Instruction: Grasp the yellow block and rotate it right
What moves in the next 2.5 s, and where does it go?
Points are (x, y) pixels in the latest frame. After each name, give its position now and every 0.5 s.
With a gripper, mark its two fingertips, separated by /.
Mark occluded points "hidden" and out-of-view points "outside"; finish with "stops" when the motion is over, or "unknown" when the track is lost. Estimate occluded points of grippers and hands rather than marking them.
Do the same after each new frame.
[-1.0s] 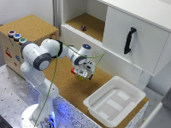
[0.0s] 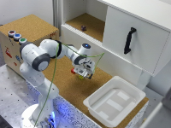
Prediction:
yellow block: (81, 77) (82, 75) (83, 73) (84, 73) (84, 78) (83, 77)
gripper: (84, 73)/(81, 72) (86, 73)/(83, 71) (85, 71)/(84, 68) (86, 73)/(86, 70) (84, 77)/(86, 75) (83, 75)/(85, 72)

